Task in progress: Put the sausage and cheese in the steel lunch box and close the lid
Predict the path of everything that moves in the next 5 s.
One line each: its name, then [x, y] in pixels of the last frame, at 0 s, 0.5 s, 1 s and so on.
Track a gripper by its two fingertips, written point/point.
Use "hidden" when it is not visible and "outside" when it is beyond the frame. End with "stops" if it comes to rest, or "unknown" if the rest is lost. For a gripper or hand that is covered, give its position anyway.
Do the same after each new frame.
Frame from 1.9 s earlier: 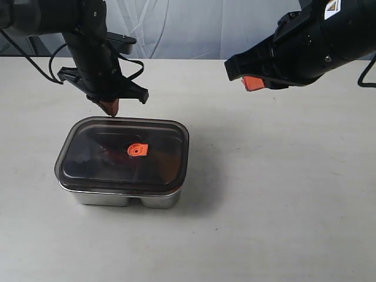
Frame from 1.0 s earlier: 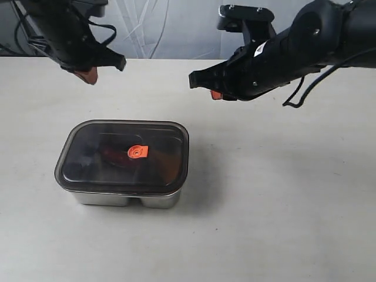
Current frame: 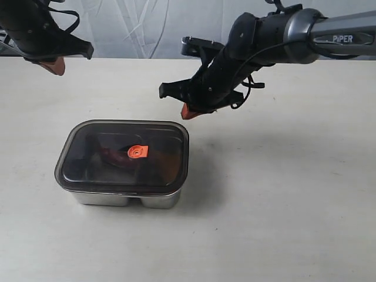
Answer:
robot's left gripper: [64, 71]/[64, 71] [64, 71]/[64, 71] [66, 101]/[66, 101] [53, 116]/[54, 116] [75, 133]/[75, 133] [77, 146]/[78, 146] [76, 162]/[76, 162] [78, 165]/[78, 165] [85, 121]/[85, 121] outside outside
robot's right gripper: [184, 115]/[184, 115] [185, 130]/[185, 130] [191, 110]/[191, 110] [193, 114]/[194, 114] [184, 118]/[185, 118] [170, 129]/[171, 129] [173, 150]/[174, 149] [173, 154]/[174, 153] [180, 137]/[180, 137] [184, 81]/[184, 81] [226, 149]/[226, 148]

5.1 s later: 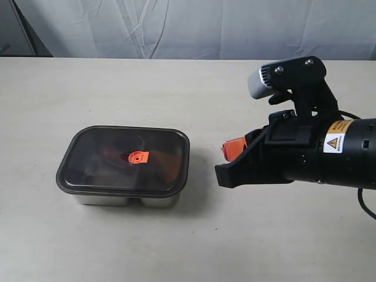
robot's right gripper: [226, 149]/[226, 149] [275, 103]/[275, 103] outside outside outside stops

